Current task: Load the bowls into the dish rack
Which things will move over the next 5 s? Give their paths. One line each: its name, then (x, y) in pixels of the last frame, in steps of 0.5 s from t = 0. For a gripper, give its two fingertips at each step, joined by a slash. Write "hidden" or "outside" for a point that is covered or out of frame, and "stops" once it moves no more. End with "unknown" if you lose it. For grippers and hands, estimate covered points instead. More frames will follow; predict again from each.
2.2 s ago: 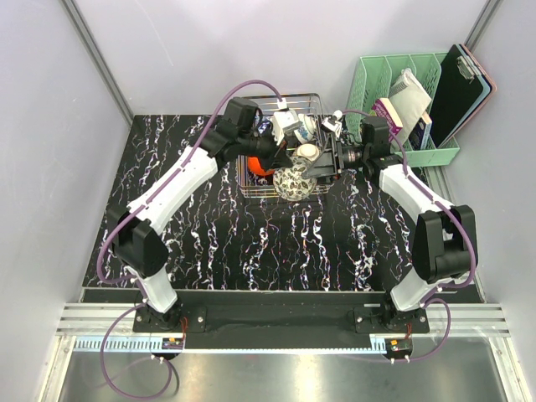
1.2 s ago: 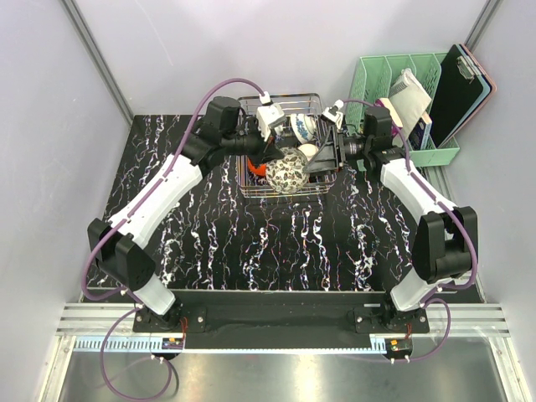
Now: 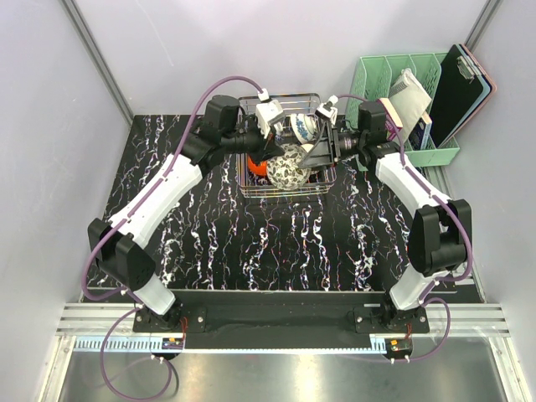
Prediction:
pink bowl with leaf-patterned interior: (288, 167) (288, 165) (286, 160) (291, 147) (291, 164) (292, 171) (287, 173) (282, 175) (281, 178) (279, 183) (277, 189)
wire dish rack: (284, 147) (284, 147) (284, 147) (284, 147) (284, 147) (284, 147) (284, 147) (283, 147) (280, 150) (275, 154) (270, 158)
orange bowl: (263, 160) (263, 160) (263, 160) (263, 160) (263, 160) (263, 160) (262, 160) (260, 162) (258, 165) (254, 171) (248, 176)
blue zigzag bowl: (268, 129) (268, 129) (268, 129) (268, 129) (268, 129) (268, 129) (268, 129) (267, 130) (264, 133) (258, 139) (253, 144)
white bowl with blue flowers: (303, 127) (303, 127) (303, 127) hidden (303, 127) (303, 127) (303, 127) (302, 128) (298, 129) (291, 132) (285, 136)
brown lattice-patterned bowl: (307, 159) (307, 159) (307, 159) (307, 159) (307, 159) (307, 159) (307, 159) (307, 159) (305, 159) (300, 163) (296, 166)
robot's left gripper: (284, 151)/(284, 151) (283, 147)/(287, 155) (236, 123)/(255, 142) (180, 149)/(204, 160) (172, 161)/(198, 172) (168, 163)/(194, 174) (169, 168)/(195, 179) stops
robot's right gripper: (299, 166)/(296, 169) (299, 164)/(297, 168) (296, 160)/(296, 164) (288, 145)/(304, 143) (283, 170)/(299, 160) (288, 178)/(304, 166) (281, 179)/(296, 166) (277, 179)/(292, 166) (278, 185)/(292, 173) (273, 191)/(290, 175) (265, 199)/(282, 180)

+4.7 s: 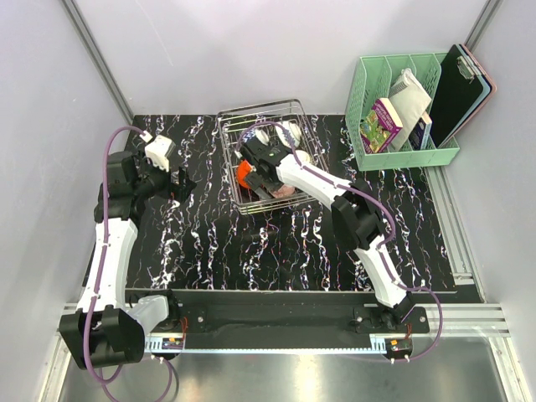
pink bowl with leaf-patterned interior: (279, 186) (276, 190) (276, 191) (276, 191) (276, 191) (277, 195) (280, 201) (281, 211) (279, 214) stops
wire dish rack: (272, 157) (270, 159) (270, 159) (270, 159) (270, 159) (274, 163) (278, 168) (282, 176) stops
orange bowl: (251, 173) (246, 177) (246, 177) (246, 177) (246, 177) (248, 180) (251, 185) (253, 192) stops
blue zigzag bowl: (255, 142) (252, 146) (252, 146) (252, 146) (252, 146) (255, 149) (258, 153) (263, 161) (266, 162) stops
white bowl with blue flowers: (288, 134) (283, 137) (283, 137) (283, 137) (283, 137) (287, 140) (292, 145) (298, 156) (302, 159) stops
brown lattice-patterned bowl: (298, 165) (295, 167) (295, 167) (295, 167) (295, 167) (298, 171) (302, 177) (305, 189) (306, 193) stops
robot's left gripper: (170, 172)/(195, 183) (170, 172)/(195, 183) (171, 172)/(196, 183) (177, 161)/(200, 167) (197, 142)/(220, 149) (204, 143)/(227, 150) (217, 147)/(238, 156) (228, 149)/(243, 156) (233, 146)/(246, 154) (234, 146)/(248, 153) (236, 145)/(253, 155)
robot's right gripper: (271, 196)/(289, 177) (260, 201)/(277, 182) (262, 195)/(276, 178) (305, 148)/(321, 138) (310, 154)/(328, 144) (317, 158)/(321, 156) (326, 177)/(326, 177) (329, 192)/(329, 192) (330, 195)/(330, 195) (329, 198)/(329, 198) (315, 202)/(330, 198)

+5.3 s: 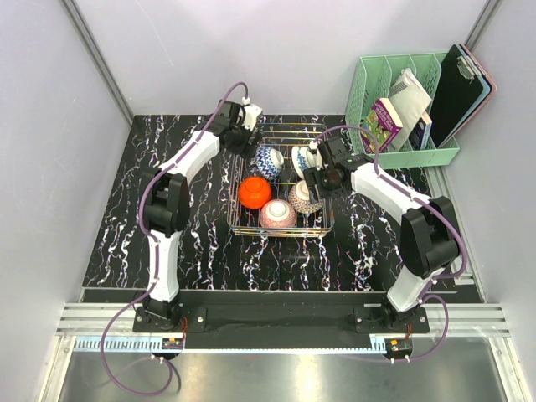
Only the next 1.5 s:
robot's left gripper: (235, 145)/(253, 156) (226, 143)/(247, 154) (180, 126)/(208, 137) (141, 170)/(174, 180)
robot's right gripper: (312, 202)/(330, 197) (312, 195)/(331, 189) (322, 162)/(347, 150) (372, 171)/(403, 163)

